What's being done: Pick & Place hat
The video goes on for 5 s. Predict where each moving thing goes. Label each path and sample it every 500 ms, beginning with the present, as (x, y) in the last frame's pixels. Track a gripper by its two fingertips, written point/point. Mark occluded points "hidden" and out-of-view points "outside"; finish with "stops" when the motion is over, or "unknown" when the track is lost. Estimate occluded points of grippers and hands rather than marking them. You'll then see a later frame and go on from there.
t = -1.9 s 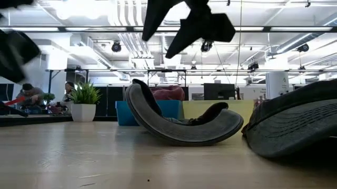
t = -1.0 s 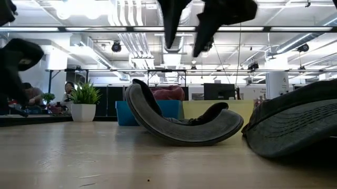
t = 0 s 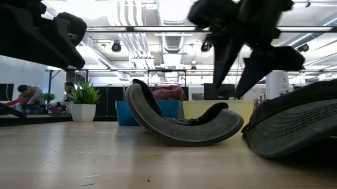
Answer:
dark gray baseball cap: (180, 117) (181, 116) (182, 115) (172, 102) (171, 69) (150, 79) (145, 90) (153, 118) (152, 119) (152, 119) (156, 118)
robot's left gripper: (78, 57)/(65, 56) (102, 68)/(93, 66) (124, 44)/(119, 39) (125, 29)/(122, 24) outside outside (96, 7)/(93, 5) (97, 7)/(95, 5) (52, 31)/(48, 18) (36, 67)/(32, 50) (80, 93)/(81, 81)
robot's right gripper: (217, 89)/(236, 98) (211, 113)/(228, 125) (217, 123)/(222, 126) (207, 85)/(207, 86) (196, 42)/(196, 41) (172, 48)/(172, 47) (173, 79)/(173, 72) (185, 113)/(182, 96) (198, 89)/(194, 77) (210, 68)/(222, 76) (180, 78)/(200, 92)

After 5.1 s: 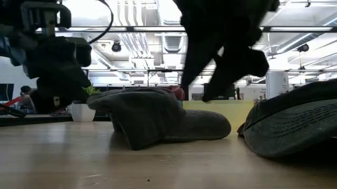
dark gray baseball cap: (156, 118) (168, 117) (179, 114) (181, 117) (180, 117) (179, 117) (180, 117) (182, 117) (187, 117) (190, 99) (190, 73)
faded black baseball cap: (306, 118) (307, 118) (310, 118) (311, 118) (311, 118) (311, 118) (311, 118) (311, 118) (312, 118) (315, 118) (317, 118)
robot's left gripper: (84, 92)/(85, 80) (105, 93)/(107, 80) (137, 77)/(138, 64) (119, 89)/(123, 72) (118, 90)/(123, 69) (126, 98)/(131, 77) (132, 103)/(138, 86) (133, 111)/(140, 95) (149, 105)/(155, 89) (163, 75)/(164, 73) (176, 24)/(176, 22)
robot's right gripper: (185, 89)/(204, 101) (198, 113)/(214, 120) (191, 109)/(208, 118) (193, 110)/(209, 118) (191, 110)/(207, 118) (186, 110)/(203, 118) (181, 106)/(198, 116) (182, 106)/(197, 116) (181, 105)/(197, 115) (191, 68)/(204, 81) (231, 6)/(241, 19)

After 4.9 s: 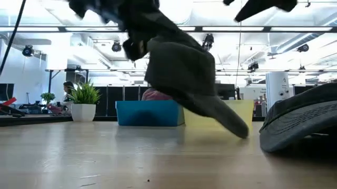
dark gray baseball cap: (191, 81) (187, 41) (196, 63) (205, 84) (213, 94) (213, 93) (212, 96) (214, 100) (214, 100) (210, 101) (209, 102)
robot's left gripper: (173, 29)/(173, 27) (189, 9)/(188, 8) (201, 44)/(201, 44) (207, 57)/(207, 57) (223, 68)/(223, 69) (219, 76)/(218, 77) (214, 72)/(214, 76) (225, 75)/(223, 79) (222, 85)/(222, 89) (208, 78)/(211, 76) (193, 84)/(198, 79)
robot's right gripper: (225, 8)/(235, 22) (233, 0)/(243, 12) outside/(248, 8) outside/(251, 9) (243, 5)/(254, 14) (245, 6)/(255, 15) (246, 7)/(256, 16) (249, 9)/(259, 18) (249, 10)/(260, 18) (251, 13)/(261, 21) (252, 20)/(263, 27)

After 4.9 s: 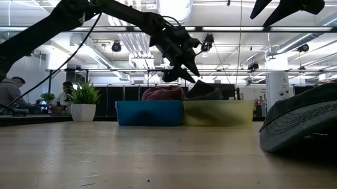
dark gray baseball cap: (209, 102) (209, 102) (209, 101) (209, 101) (209, 99) (209, 97) (209, 95) (210, 96) (212, 97) (222, 96) (231, 96)
faded black baseball cap: (317, 118) (317, 118) (317, 118) (317, 118) (317, 118) (317, 118) (317, 118) (319, 118) (321, 118) stops
yellow plastic bin: (219, 113) (219, 113) (219, 113) (219, 113) (219, 113) (219, 113) (219, 113) (226, 113) (234, 113) (238, 113) (240, 113)
blue plastic bin: (150, 113) (150, 113) (150, 113) (150, 113) (150, 113) (150, 113) (150, 113) (148, 113) (145, 113) stops
maroon cap: (162, 101) (162, 101) (162, 101) (162, 101) (162, 101) (162, 101) (162, 101) (160, 101) (156, 101) stops
robot's left gripper: (195, 82)/(199, 76) (194, 90)/(199, 85) (203, 89)/(206, 85) (212, 74)/(212, 73) (202, 79)/(201, 79) (205, 78)/(205, 78) (209, 75)/(209, 75) (211, 73)/(210, 74) (214, 72)/(214, 72) (217, 69)/(217, 69) (225, 76)/(225, 75)
robot's right gripper: (252, 19)/(263, 27) (250, 19)/(261, 26) (251, 21)/(262, 28) (258, 27)/(268, 34) (270, 55)/(283, 63) (258, 83)/(271, 90) (248, 103)/(262, 109) (260, 119)/(261, 119) (276, 113)/(276, 113) (286, 114)/(286, 114) (283, 114)/(283, 114)

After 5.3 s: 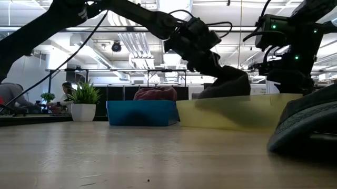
dark gray baseball cap: (231, 98) (227, 105) (224, 108) (222, 109) (226, 109) (231, 109) (227, 110) (223, 111) stops
faded black baseball cap: (324, 118) (325, 118) (325, 119) (325, 119) (328, 119) (331, 120) stops
yellow plastic bin: (240, 113) (237, 112) (235, 112) (235, 112) (240, 112) (245, 112) (239, 113) (233, 113) stops
robot's left gripper: (229, 77)/(228, 77) (215, 88)/(215, 86) (206, 93)/(209, 89) (195, 87)/(198, 82) (198, 46)/(198, 37) (192, 84)/(194, 76) (216, 99)/(221, 95) (201, 92)/(206, 89) (208, 54)/(211, 49) (182, 51)/(183, 37) (190, 23)/outside
robot's right gripper: (283, 114)/(283, 114) (281, 114)/(281, 114) (277, 114)/(283, 114) (273, 110)/(279, 110) (279, 100)/(286, 103) (309, 99)/(313, 103) (289, 95)/(294, 101) (272, 86)/(276, 90) (292, 82)/(294, 90) outside/(334, 84) outside

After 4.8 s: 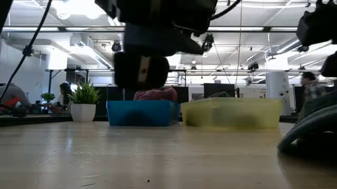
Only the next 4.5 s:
faded black baseball cap: (332, 121) (330, 119) (284, 108) (260, 115) (240, 118) (228, 115) (227, 114) (231, 114) (236, 113) (241, 113)
robot's left gripper: (183, 21)/outside (156, 92)/(172, 63) (152, 108)/(168, 84) (125, 80)/(136, 67) (72, 101)/(87, 86) (95, 114)/(107, 100) (115, 102)/(124, 88) (118, 107)/(127, 95) (141, 99)/(148, 88) (157, 74)/(158, 70)
robot's right gripper: outside outside (310, 128)/(317, 161) (241, 129)/(257, 148) (196, 110)/(214, 128) (195, 109)/(212, 127) (197, 110)/(214, 128) (197, 109)/(214, 128) (194, 106)/(211, 125) (191, 94)/(207, 115)

